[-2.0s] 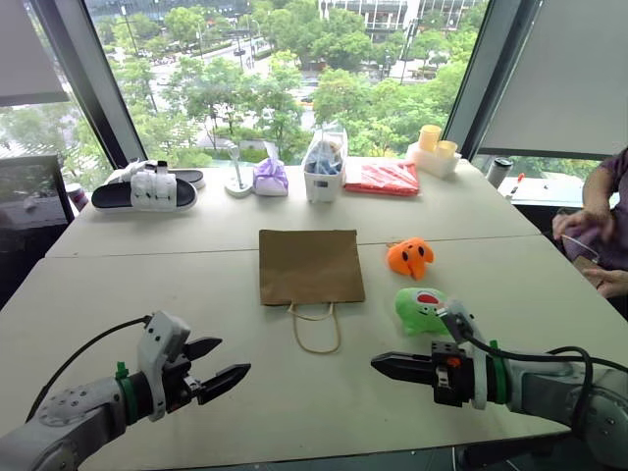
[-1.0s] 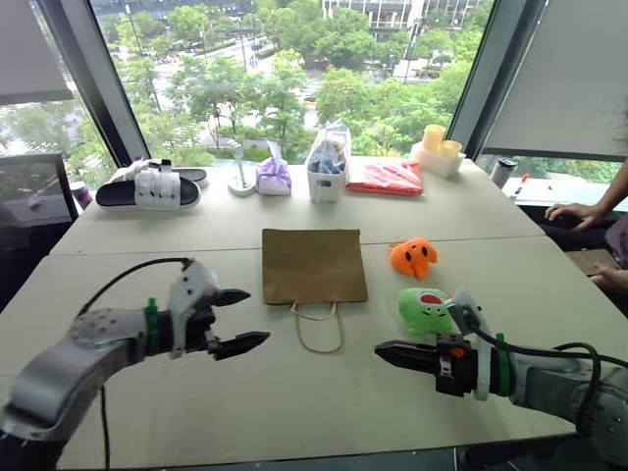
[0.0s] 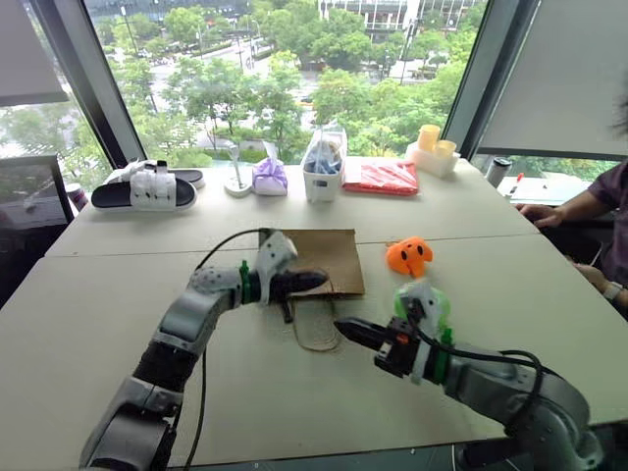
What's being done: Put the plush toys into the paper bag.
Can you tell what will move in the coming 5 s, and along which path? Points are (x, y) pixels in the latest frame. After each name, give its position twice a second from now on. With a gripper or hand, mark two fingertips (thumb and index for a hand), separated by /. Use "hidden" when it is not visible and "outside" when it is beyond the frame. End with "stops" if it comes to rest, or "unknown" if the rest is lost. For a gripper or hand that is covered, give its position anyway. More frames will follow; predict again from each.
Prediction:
brown paper bag: (311, 266) (316, 272) (320, 279) (319, 275) (319, 273) (323, 272) (326, 274) (327, 273) (325, 269) (322, 266) (324, 262)
green plush toy: (420, 310) (417, 308) (416, 307) (416, 307) (416, 307) (416, 307) (409, 309) (415, 304) (364, 278) (339, 273) (324, 262)
left gripper: (327, 275)/(328, 279) (339, 247)/(341, 251) (345, 226)/(347, 229) (360, 200)/(361, 203) (356, 192)/(358, 195) (353, 204)/(355, 207) (356, 212)/(358, 215) (351, 214)/(353, 217) (358, 194)/(360, 197) (360, 184)/(362, 186) (352, 173)/(354, 176)
right gripper: (334, 321)/(334, 324) (317, 297)/(315, 301) (312, 286)/(310, 290) (313, 288)/(310, 292) (329, 279)/(318, 288) (373, 251)/(339, 273) (420, 293)/(394, 306) (417, 293)/(409, 298) (368, 268)/(361, 272) (339, 263)/(333, 268) (367, 249)/(341, 271)
human hand on the left: (531, 215)/(516, 209) (518, 206)/(506, 203) (514, 201)/(502, 199) (510, 196)/(498, 195) (509, 195)/(497, 194) (513, 198)/(501, 196) (510, 197)/(498, 195) (513, 200)/(501, 198) stops
human hand on the right: (579, 265)/(571, 263) (570, 260)/(563, 257) (565, 254)/(556, 251) (559, 247)/(549, 245) outside outside outside outside outside outside outside

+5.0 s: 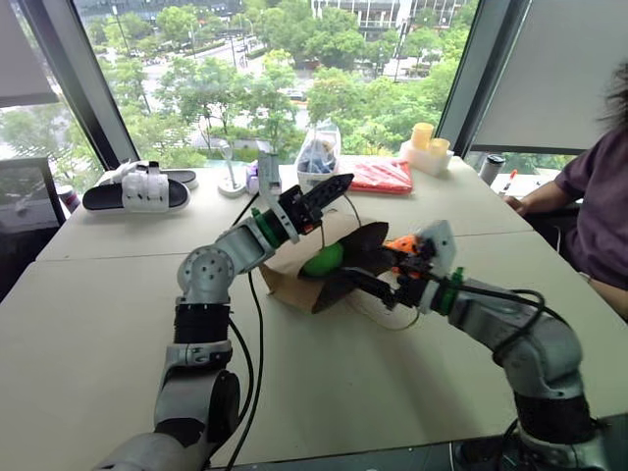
brown paper bag: (324, 262) (323, 265) (324, 263) (324, 263) (325, 263) (326, 263) (326, 261) (327, 263) (328, 264) (335, 262) (349, 263)
orange plush toy: (402, 255) (402, 255) (401, 256) (403, 265) (404, 273) (357, 275) (336, 267) (332, 268) (334, 270) (338, 265) (346, 260)
left gripper: (352, 173)/(354, 176) (349, 180)/(351, 183) (344, 181)/(346, 184) (348, 175)/(350, 178) (351, 170)/(353, 173) (351, 167)/(353, 170) (341, 163)/(343, 166) (340, 162)/(342, 165) (343, 164)/(345, 167) (342, 158)/(344, 161) (344, 159)/(346, 162)
right gripper: (367, 249)/(341, 271) (447, 213)/(415, 212) (394, 244)/(386, 249) (398, 250)/(391, 255) (401, 256)/(395, 260) (358, 260)/(353, 264) (342, 256)/(336, 261) (427, 289)/(401, 291) (408, 317)/(398, 318) (410, 282)/(407, 284) (422, 225)/(419, 227)

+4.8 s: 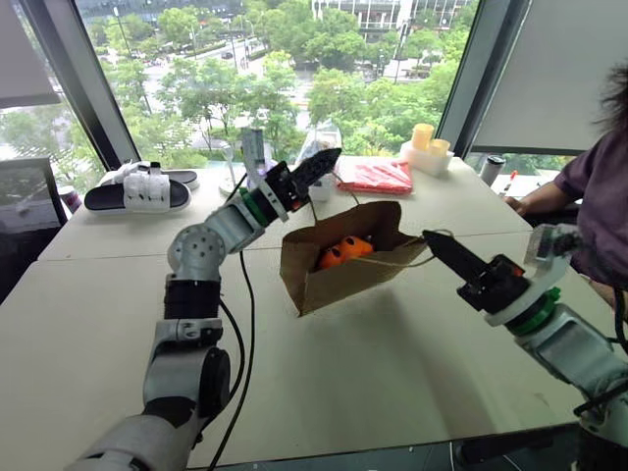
brown paper bag: (345, 257) (355, 273) (344, 264) (333, 258) (327, 255) (327, 255) (327, 255) (331, 254) (342, 252) (367, 254) (373, 255)
orange plush toy: (345, 255) (347, 267) (338, 262) (328, 259) (322, 258) (322, 258) (322, 258) hidden hidden hidden hidden
left gripper: (339, 147)/(341, 150) (350, 178)/(352, 181) (311, 178)/(313, 181) (294, 194)/(298, 196) (284, 218)/(304, 220) (288, 247)/(313, 255) (298, 263)/(328, 280) (315, 261)/(340, 280) (335, 264)/(340, 269) (345, 244)/(349, 248) (337, 242)/(339, 245)
right gripper: (425, 230)/(422, 233) (417, 217)/(414, 220) (429, 243)/(426, 246) (408, 268)/(405, 271) (377, 281)/(376, 283) (366, 267)/(364, 269) (345, 261)/(343, 264) (333, 260)/(331, 263) (338, 261)/(336, 264) (369, 275)/(366, 278) (392, 304)/(390, 307)

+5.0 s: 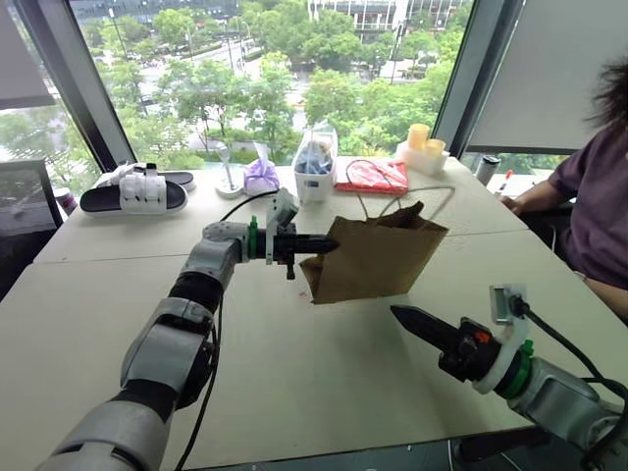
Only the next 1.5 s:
left gripper: (337, 242)/(339, 245) (327, 244)/(330, 247) (308, 228)/(318, 251) (258, 260)/(281, 281)
right gripper: (392, 304)/(390, 307) (385, 301)/(382, 304) (379, 302)/(376, 305) (384, 305)/(381, 308)

